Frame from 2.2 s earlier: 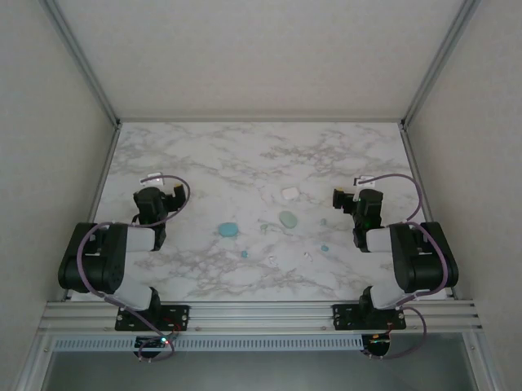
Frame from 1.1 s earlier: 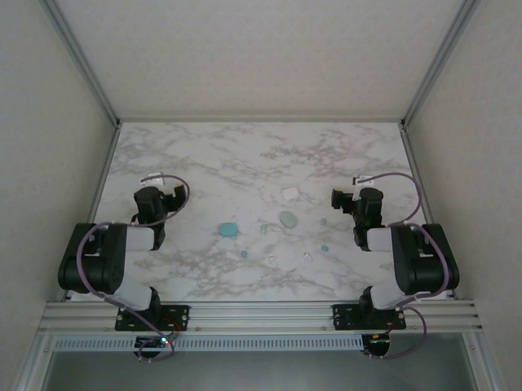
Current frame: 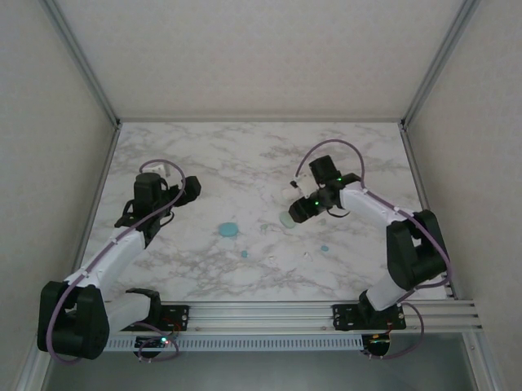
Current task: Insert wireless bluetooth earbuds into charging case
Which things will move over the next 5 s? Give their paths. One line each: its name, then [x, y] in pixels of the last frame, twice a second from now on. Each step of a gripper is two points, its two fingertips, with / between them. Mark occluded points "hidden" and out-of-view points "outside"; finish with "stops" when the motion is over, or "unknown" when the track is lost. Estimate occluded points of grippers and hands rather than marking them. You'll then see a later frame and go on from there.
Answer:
mint green earbud charging case: [288, 219] hidden hidden hidden hidden [272, 186] [271, 182] [272, 179] [272, 179] [273, 172] [273, 162]
robot's left gripper: [170, 187]/[196, 181] [168, 187]/[194, 181] [168, 187]/[194, 180] [168, 187]/[194, 181] [175, 185]/[197, 178] [220, 169]/[238, 164] [251, 175]/[265, 172] [259, 173]/[271, 172] [266, 177]/[273, 177] [267, 172]/[271, 170] [267, 162]/[270, 159]
robot's right gripper: [293, 214]/[307, 205] [285, 224]/[299, 213] [281, 225]/[296, 212] [281, 228]/[293, 217] [279, 220]/[287, 213] [268, 194]/[274, 183] [266, 187]/[272, 175] [266, 187]/[271, 175] [266, 186]/[272, 174] [270, 189]/[281, 170] [273, 182]/[282, 164]

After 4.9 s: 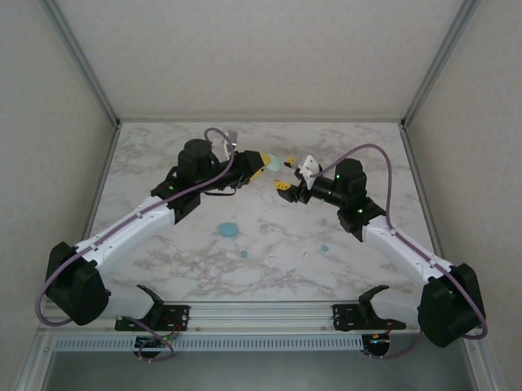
mint green earbud charging case: [273, 163] [275, 159] [275, 158] [275, 158] [274, 158] [273, 160] [272, 163] [270, 167] [268, 170] stops
robot's left gripper: [267, 164]/[270, 161] [268, 159]/[270, 156] [268, 160]/[270, 157] [268, 160]/[270, 157] [268, 160]/[270, 157] [265, 163]/[271, 157] [241, 155]/[257, 159] [250, 166]/[258, 187] [259, 168]/[261, 188] [260, 163]/[263, 181] [260, 164]/[262, 175]
robot's right gripper: [274, 182]/[284, 164] [272, 177]/[281, 158] [272, 168]/[280, 151] [270, 168]/[278, 150] [272, 169]/[278, 155] [272, 170]/[276, 159] [274, 172]/[277, 161] [272, 177]/[274, 168] stops

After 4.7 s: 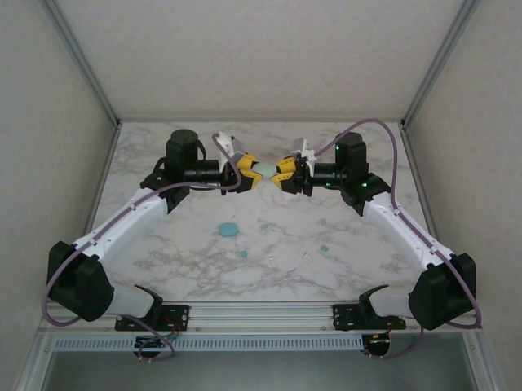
robot's left gripper: [260, 165]/[262, 177] [260, 166]/[262, 175] [261, 169]/[263, 178] [260, 168]/[263, 190] [262, 170]/[264, 186] [263, 169]/[264, 183] [263, 172]/[264, 182] [264, 174]/[265, 183] [262, 172]/[263, 182] stops

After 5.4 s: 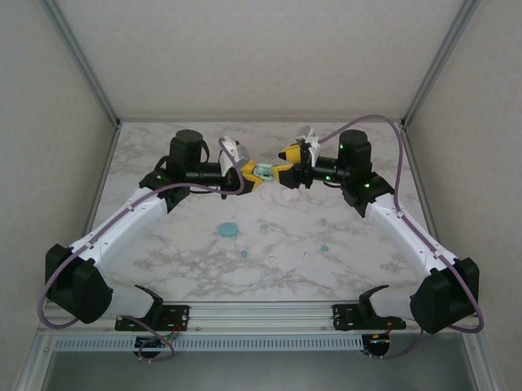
mint green earbud charging case: [264, 171] [263, 166] [263, 160] [261, 160] [259, 161] [259, 162] [259, 161] [259, 159] [259, 157] [259, 152] [259, 144]
robot's left gripper: [261, 171]/[262, 180] [262, 171]/[264, 181] [258, 163]/[261, 172] [254, 162]/[258, 172] [254, 161]/[259, 170] [255, 161]/[259, 170] [255, 159]/[259, 169] [256, 157]/[260, 167] [255, 158]/[259, 167] [254, 151]/[262, 168] [257, 139]/[265, 156]
robot's right gripper: [272, 169]/[279, 155] [271, 168]/[278, 154] [272, 171]/[280, 161] [296, 162]/[307, 159] [279, 161]/[288, 157] [264, 156]/[275, 157] [261, 160]/[267, 163] [260, 159]/[264, 163] [261, 157]/[263, 160] [260, 154]/[261, 159] [262, 144]/[262, 149]

